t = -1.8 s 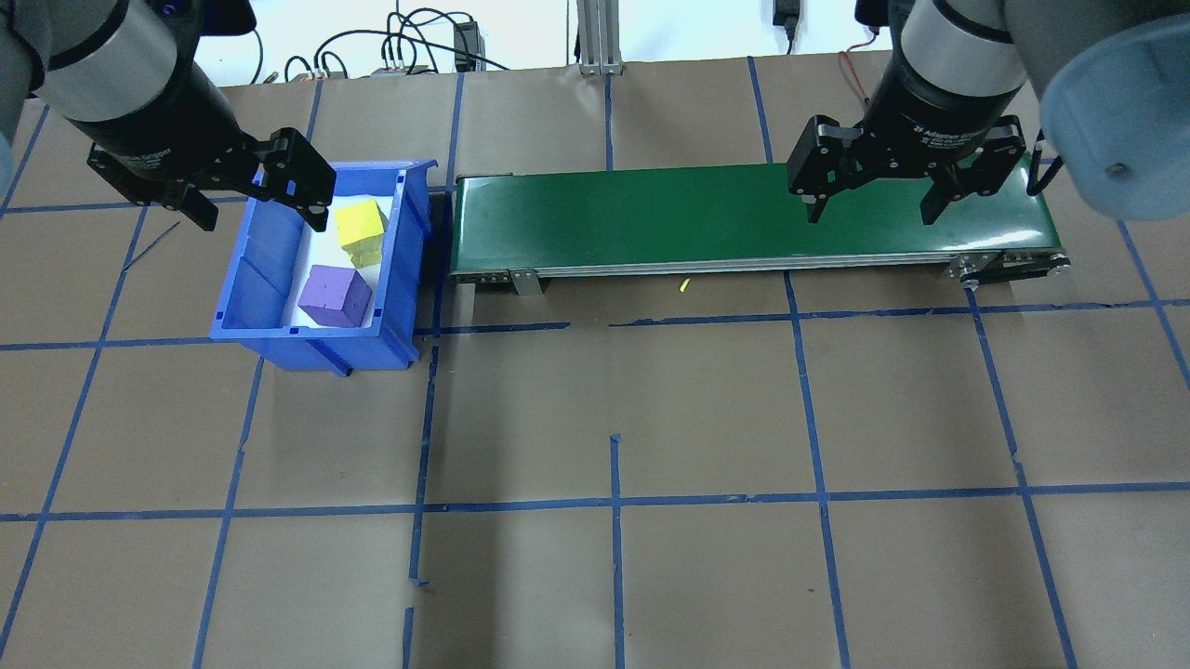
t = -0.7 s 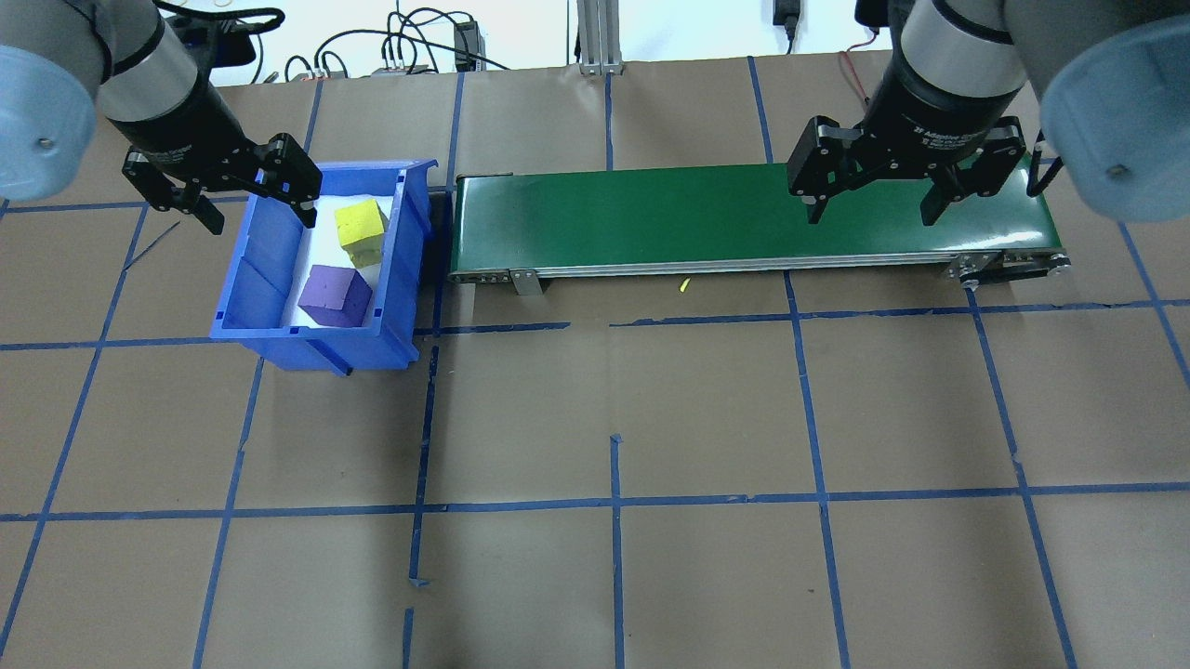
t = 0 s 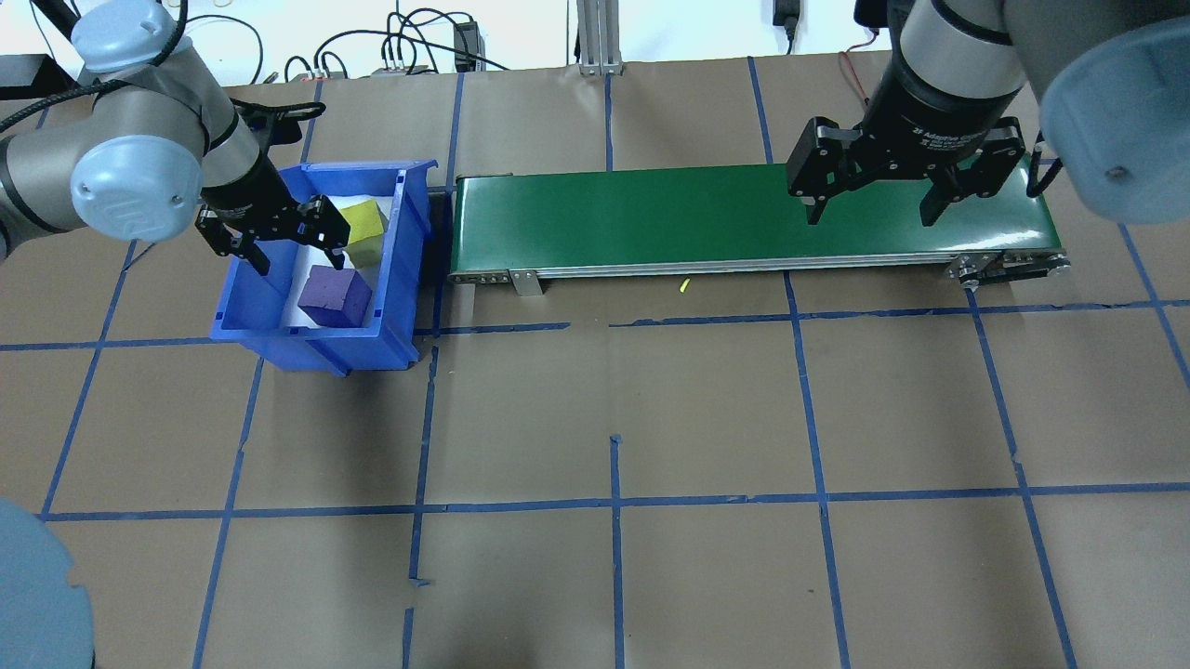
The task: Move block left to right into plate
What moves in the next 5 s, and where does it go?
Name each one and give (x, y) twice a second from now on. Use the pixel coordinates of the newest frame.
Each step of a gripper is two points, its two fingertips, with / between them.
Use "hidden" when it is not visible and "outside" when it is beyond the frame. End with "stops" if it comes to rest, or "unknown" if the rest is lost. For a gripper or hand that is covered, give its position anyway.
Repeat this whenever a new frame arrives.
purple block: (335, 295) (335, 295) (335, 295) (335, 295) (334, 295) (330, 294) (317, 268) (330, 225) (408, 197) (470, 200) (487, 212)
robot's left gripper: (268, 269)/(337, 264) (287, 289)/(352, 285) (294, 295)/(358, 291) (297, 294)/(355, 290) (307, 294)/(350, 291) (325, 300)/(331, 299) (308, 268)/(310, 268) (315, 219)/(317, 219) (404, 193)/(406, 193) (472, 194)/(477, 194) (449, 204)/(517, 201)

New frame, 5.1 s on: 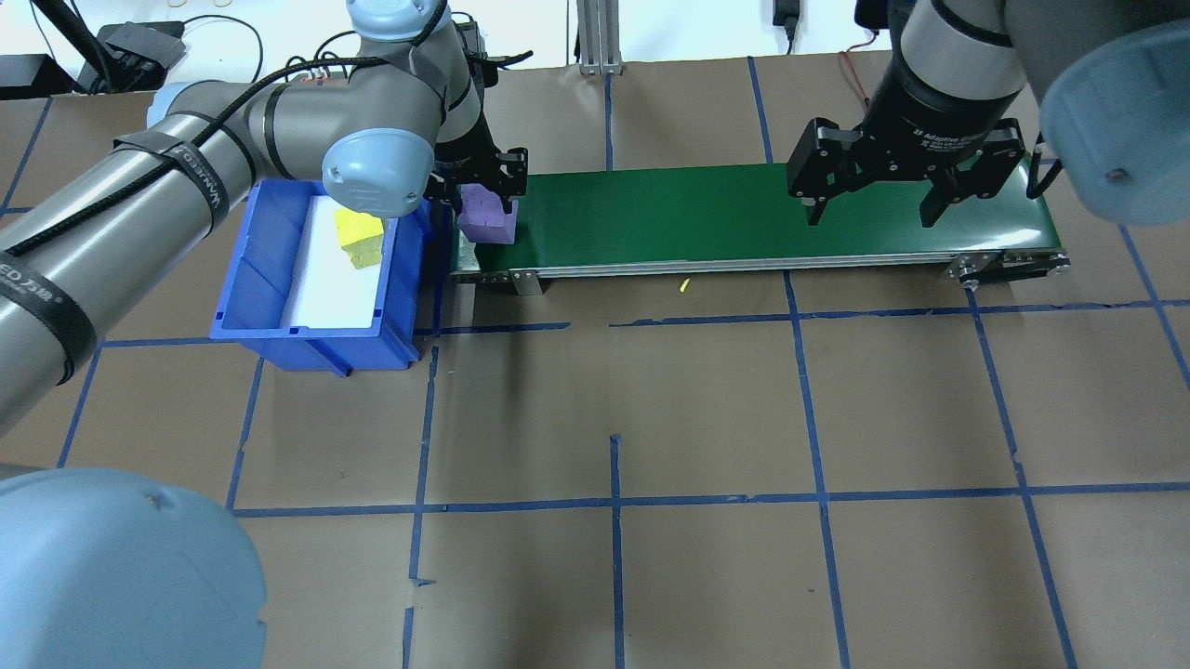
purple block: (487, 214) (512, 215) (536, 214) (559, 214) (585, 212) (608, 212) (632, 210) (658, 208) (685, 208) (711, 206) (735, 206)
yellow block: (361, 232) (361, 232) (361, 232) (361, 232) (361, 232) (363, 232) (359, 231) (331, 195) (392, 163) (474, 180) (501, 214)
robot's left gripper: (449, 206)/(518, 203) (436, 187)/(508, 181) (350, 175)/(423, 165) (314, 174)/(381, 155) (315, 198)/(377, 174) (345, 231)/(381, 216) (357, 232)/(372, 225) (324, 198)/(341, 192) (381, 162)/(401, 158) (471, 174)/(490, 173) (469, 204)/(535, 203)

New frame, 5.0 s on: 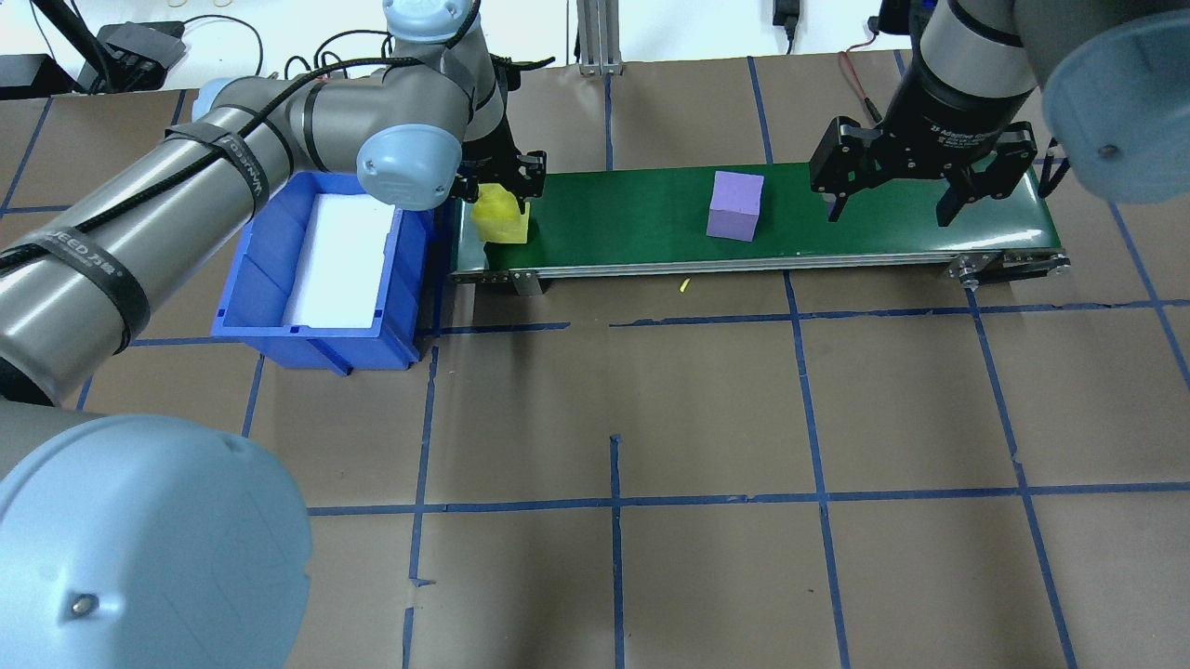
purple block: (734, 206) (760, 205) (784, 202) (810, 201) (834, 201) (860, 199) (886, 199) (913, 199) (947, 199) (987, 202) (1024, 210)
yellow block: (500, 214) (522, 212) (543, 212) (568, 210) (592, 210) (617, 209) (643, 207) (669, 206) (693, 205) (717, 204) (743, 203)
robot's left gripper: (469, 204)/(534, 203) (463, 190)/(530, 193) (366, 183)/(450, 183) (252, 182)/(349, 177) (231, 235)/(332, 229) (231, 256)/(332, 250) (227, 244)/(328, 237) (229, 231)/(329, 226) (229, 235)/(329, 230) (242, 241)/(339, 236) (240, 225)/(336, 225)
robot's right gripper: (834, 213)/(936, 219) (844, 209)/(947, 214) (851, 211)/(953, 217) (851, 213)/(954, 219) (854, 205)/(956, 211) (865, 170)/(952, 176) (877, 156)/(951, 168) (865, 173)/(932, 187) (898, 181)/(966, 195) (954, 192)/(1024, 206) (999, 218)/(1021, 223)

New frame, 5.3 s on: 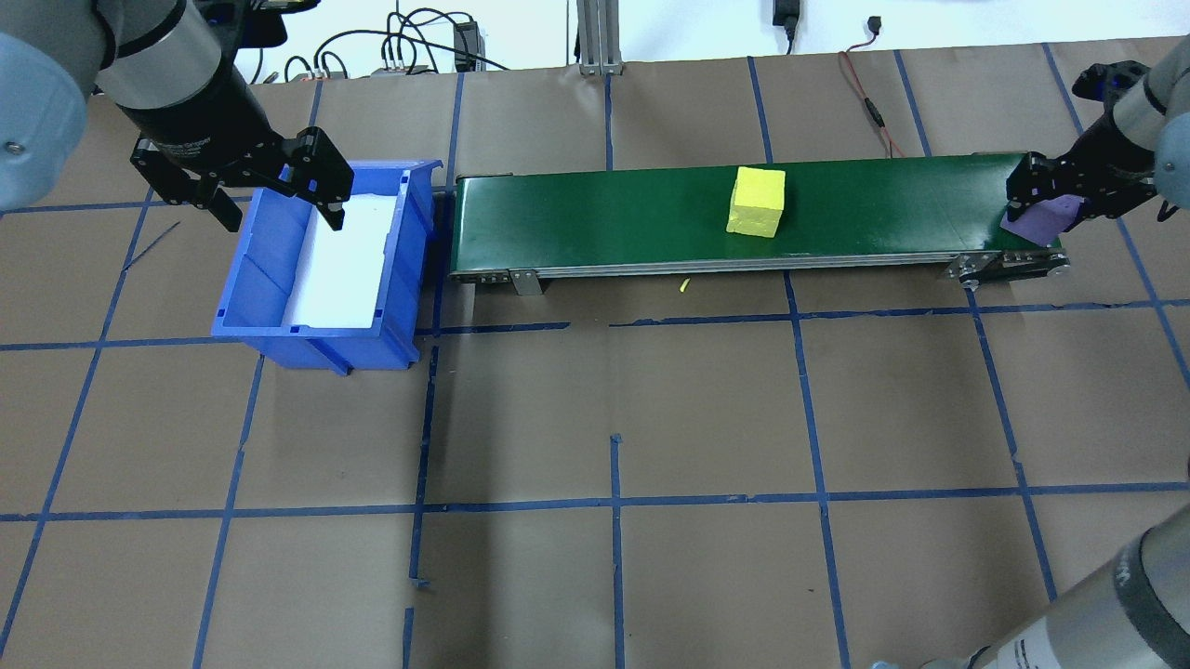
purple block: (1041, 214) (1162, 225) hidden hidden hidden hidden hidden hidden hidden hidden hidden
yellow block: (757, 203) (782, 201) (808, 199) (834, 197) (858, 197) (884, 195) (910, 195) (936, 194) (961, 193) (980, 193) (1025, 195)
robot's right gripper: (1028, 223)/(1041, 226) (1155, 232)/(1170, 232) outside outside outside outside (1160, 209)/outside (1006, 143)/(1068, 160) (948, 146)/(1001, 174) (953, 192)/(980, 204) (998, 195)/(1024, 203)

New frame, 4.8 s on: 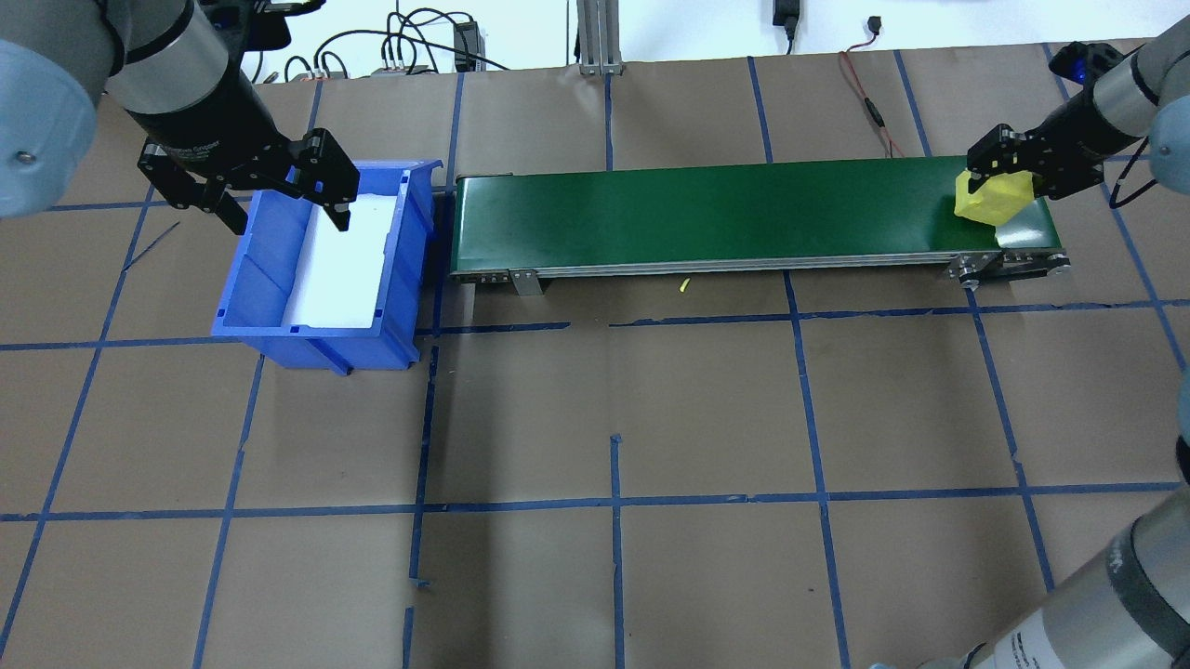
yellow block: (993, 193) (1051, 197) hidden hidden hidden hidden hidden hidden hidden hidden hidden
robot's right gripper: (973, 194)/(997, 203) (1108, 220)/(1139, 227) outside outside outside outside outside outside outside (970, 272)/(1055, 245) (851, 239)/(953, 221)

